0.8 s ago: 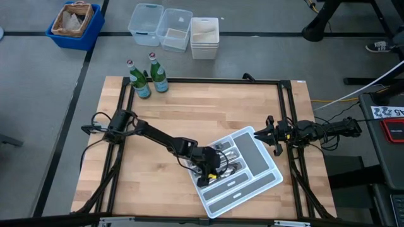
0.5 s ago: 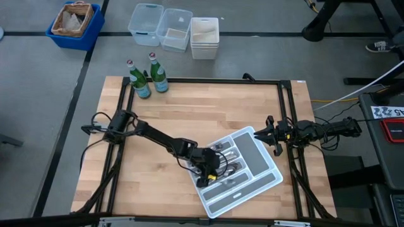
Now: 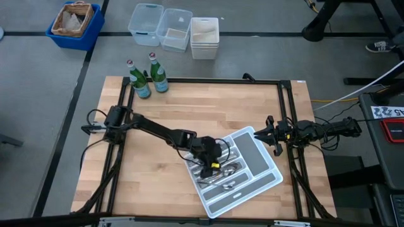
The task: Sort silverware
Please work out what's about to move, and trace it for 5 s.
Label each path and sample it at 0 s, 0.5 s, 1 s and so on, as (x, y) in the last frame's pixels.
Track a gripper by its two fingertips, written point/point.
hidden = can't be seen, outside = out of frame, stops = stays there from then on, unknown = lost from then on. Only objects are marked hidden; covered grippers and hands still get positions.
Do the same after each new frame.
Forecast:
metal spoon: (216, 185) (216, 185) (216, 185) (216, 185) (216, 184) (217, 181) (220, 175) stops
robot's left gripper: (221, 169)/(220, 171) (211, 186)/(210, 189) (211, 180)/(209, 187) (209, 181)/(207, 188) (207, 182)/(207, 183) (209, 183)/(209, 183) (212, 178)/(212, 178) (211, 177)/(211, 178) (215, 167)/(216, 171) (188, 125)/(188, 130) (160, 117)/(160, 121)

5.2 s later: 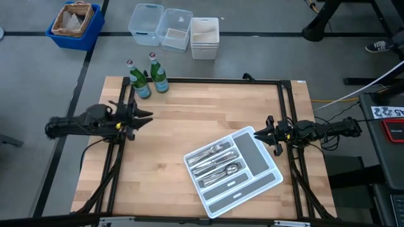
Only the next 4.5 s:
robot's left gripper: (154, 114)/(154, 119) (154, 114)/(154, 118) (159, 119)/(159, 123) stops

